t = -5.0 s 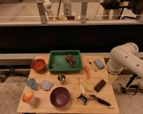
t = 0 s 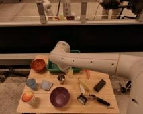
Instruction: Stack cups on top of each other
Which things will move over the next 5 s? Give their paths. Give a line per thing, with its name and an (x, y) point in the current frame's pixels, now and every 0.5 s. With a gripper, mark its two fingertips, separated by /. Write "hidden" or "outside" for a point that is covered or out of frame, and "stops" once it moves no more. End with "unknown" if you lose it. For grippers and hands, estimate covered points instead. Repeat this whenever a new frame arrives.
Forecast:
robot's right gripper: (73, 77)/(63, 67) (67, 74)/(61, 69) (62, 71)/(61, 70) (63, 71)/(60, 68) (69, 78)/(59, 69) (72, 82)/(59, 72) (72, 86)/(59, 78) (72, 86)/(60, 78) (73, 86)/(61, 77) (72, 85)/(60, 77) (69, 83)/(63, 79)

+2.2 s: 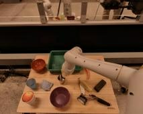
small shiny metal cup: (61, 79) (61, 79) (61, 79) (62, 79) (62, 79) (62, 79) (62, 79) (61, 77) (61, 75) (60, 73) (59, 71)
robot's right gripper: (70, 80)/(59, 70) (72, 83)/(60, 74) (72, 87)/(59, 79) (72, 86)/(60, 78) (72, 85)/(60, 77) (72, 85)/(60, 78) (67, 83)/(64, 80) (65, 77)/(64, 77) (64, 75)/(63, 74) (64, 72)/(63, 72) (65, 70)/(64, 69)

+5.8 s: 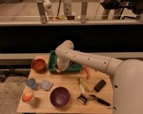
small shiny metal cup: (59, 68) (45, 72) (32, 77) (26, 81) (26, 81) (26, 81) (26, 81) (26, 81) (25, 82) (24, 82) (24, 83)
robot's right gripper: (63, 69)/(62, 68) (48, 77)/(47, 76) (36, 78)/(34, 78) (34, 79)/(32, 80) (33, 80)/(32, 80) (33, 80)/(32, 80) (33, 80)/(32, 80) (33, 80)/(32, 80) (33, 80)/(32, 80) (32, 80)/(31, 81) (32, 81)/(30, 81)

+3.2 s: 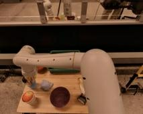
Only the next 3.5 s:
small shiny metal cup: (26, 81) (25, 82) (25, 82) (24, 83) (23, 83) (23, 84) (22, 84) (21, 85)
robot's right gripper: (33, 80)/(32, 80) (33, 80)/(32, 80) (33, 80)/(32, 80) (32, 80)/(31, 81) (32, 81)/(29, 82) (31, 83)/(28, 83) (28, 85)/(27, 85) (28, 83)/(27, 83)

